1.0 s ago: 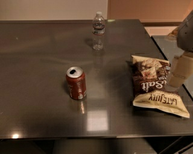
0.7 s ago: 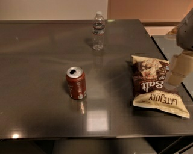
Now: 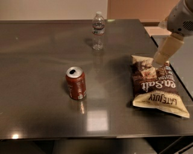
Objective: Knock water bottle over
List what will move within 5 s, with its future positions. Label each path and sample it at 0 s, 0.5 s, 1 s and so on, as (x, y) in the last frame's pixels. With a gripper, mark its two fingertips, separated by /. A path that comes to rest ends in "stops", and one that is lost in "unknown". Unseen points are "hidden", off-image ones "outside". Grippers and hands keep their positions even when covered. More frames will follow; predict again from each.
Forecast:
clear plastic water bottle: (98, 32) (98, 32) (98, 32) (98, 32) (98, 32) (98, 32) (98, 32) (99, 31) (99, 31) (101, 29) (104, 30)
robot gripper: (155, 66)/(159, 25) (141, 52)/(150, 19) (128, 45)/(139, 18) (115, 41)/(127, 22) (104, 38)/(116, 22) (96, 36)/(106, 22) (92, 36)/(102, 22) (90, 35)/(98, 23) (92, 32)/(95, 27) (94, 30)/(97, 26) (97, 31)/(99, 27)

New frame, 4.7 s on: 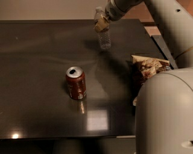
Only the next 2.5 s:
clear plastic water bottle: (103, 29) (105, 30) (105, 36) (103, 42) (101, 48) (102, 51)
robot gripper: (95, 30)/(98, 26) (98, 32)/(100, 27) (98, 39)/(100, 33) (97, 47)/(99, 41) (96, 54)/(97, 47) (96, 57)/(97, 50)

